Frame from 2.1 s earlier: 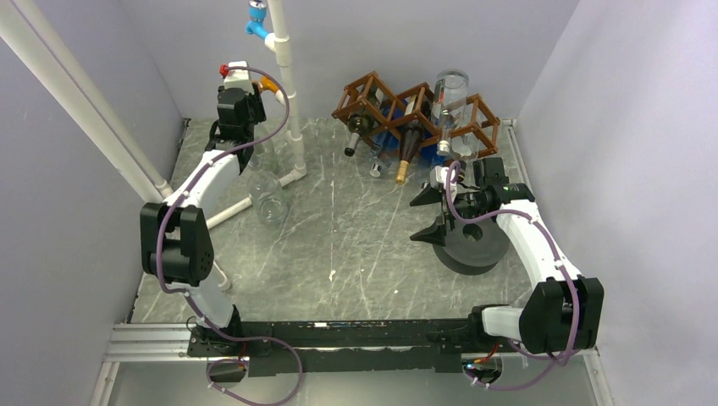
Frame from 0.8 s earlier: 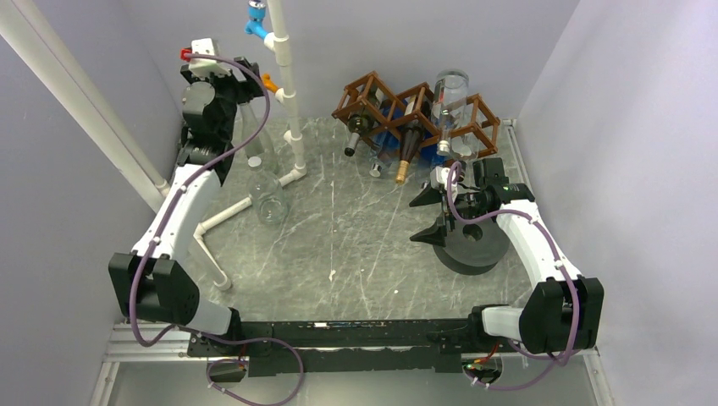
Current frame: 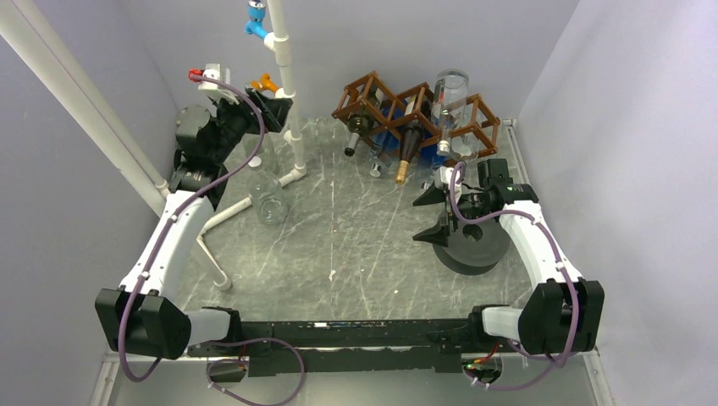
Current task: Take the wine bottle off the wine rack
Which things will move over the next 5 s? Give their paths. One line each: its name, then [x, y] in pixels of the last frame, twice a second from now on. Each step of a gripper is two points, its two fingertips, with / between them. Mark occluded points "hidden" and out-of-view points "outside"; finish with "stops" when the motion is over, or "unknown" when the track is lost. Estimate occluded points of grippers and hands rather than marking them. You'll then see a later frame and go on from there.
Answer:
robot's left gripper: [261, 98]/[290, 100] [291, 124]/[316, 128] [301, 162]/[323, 168] [305, 183]/[324, 190] [308, 191]/[327, 197] stops
robot's right gripper: [413, 237]/[413, 205] [419, 234]/[421, 202] [434, 216]/[441, 184] [441, 184]/[455, 162] [446, 159]/[465, 152] [437, 149]/[460, 153] [434, 140]/[456, 149] [430, 140]/[447, 148] [431, 137]/[445, 145] [431, 136]/[442, 142] [429, 133]/[439, 138]

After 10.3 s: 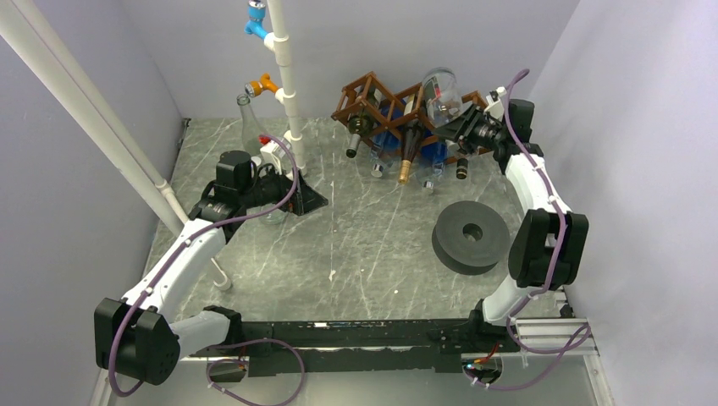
clear glass bottle with label: [444, 104] [441, 101] [430, 102] [389, 125] [367, 168] [365, 197] [372, 223] [372, 236] [375, 242] stops
robot's left gripper: [308, 193]/[327, 201] [309, 192]/[327, 200] [312, 191]/[329, 200] [316, 191]/[333, 202] [321, 201]/[337, 212] [317, 209]/[334, 221] [331, 211]/[346, 238] [362, 235]/[371, 270] [364, 230]/[380, 260] stops
robot's right gripper: [434, 130]/[438, 137] [432, 127]/[435, 134] [423, 131]/[425, 136] [393, 159]/[395, 163] [376, 200]/[379, 203] [380, 227]/[384, 228] [393, 246]/[398, 244] [390, 248]/[394, 244] [390, 243]/[394, 236] stops

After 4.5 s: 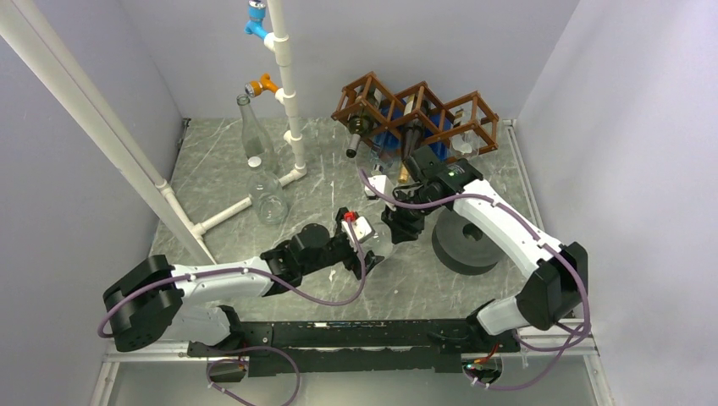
robot's left gripper: [366, 228]/[383, 257] [365, 229]/[382, 257] [362, 230]/[380, 257] [358, 232]/[375, 259] [350, 238]/[368, 264] [346, 233]/[365, 261] [355, 213]/[377, 239] [359, 210]/[387, 229] [360, 213]/[386, 225] [363, 217]/[379, 225] [365, 217]/[378, 223]
robot's right gripper: [393, 241]/[394, 231] [392, 241]/[392, 231] [380, 242]/[379, 223] [373, 242]/[371, 218] [378, 226]/[374, 201] [405, 229]/[405, 202] [416, 225]/[419, 198] stops

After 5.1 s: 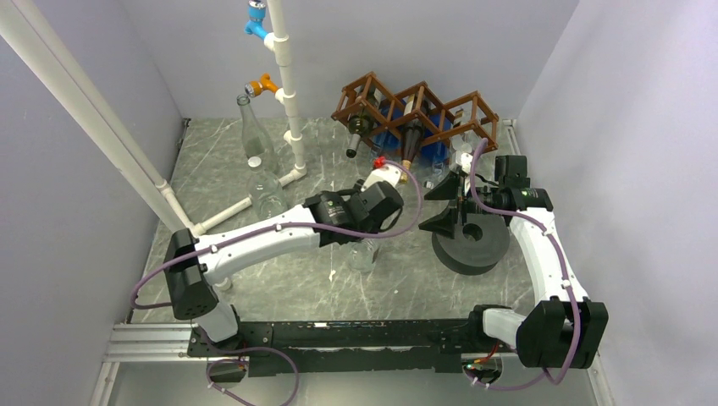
clear glass bottle with label: [363, 241] [334, 211] [310, 186] [304, 183] [299, 183] stops
robot's left gripper: [359, 211]/[372, 217] [321, 170]/[334, 174] [308, 153]/[320, 156] [299, 148]/[311, 150] [293, 146]/[305, 147] [286, 130]/[307, 131] [282, 120]/[316, 125] [305, 133]/[336, 144] [319, 135]/[346, 147] [333, 136]/[359, 145] [340, 134]/[367, 139]

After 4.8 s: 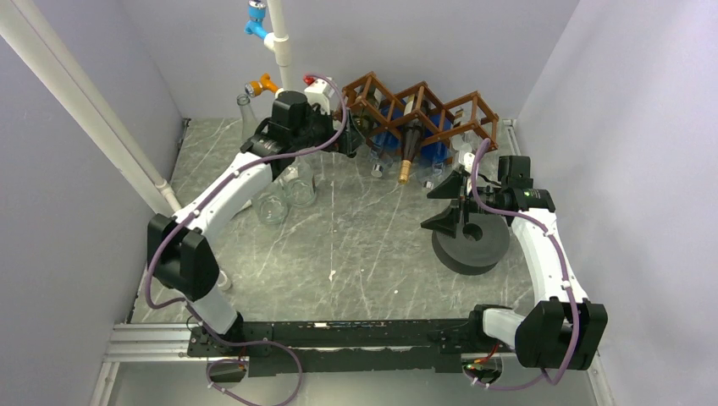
dark green wine bottle: [362, 123] [362, 123] [362, 123] [362, 123] [363, 122] [365, 117] [363, 119] [357, 129] [353, 137] [350, 144] [353, 148]
robot's left gripper: [338, 135]/[364, 140] [338, 135]/[366, 139] [342, 135]/[367, 139] [347, 136]/[368, 139] [350, 137]/[368, 139] [356, 137]/[365, 138] [353, 140]/[362, 141] [345, 152]/[354, 153] [341, 162]/[349, 164] [335, 171]/[344, 173] [333, 177]/[343, 179]

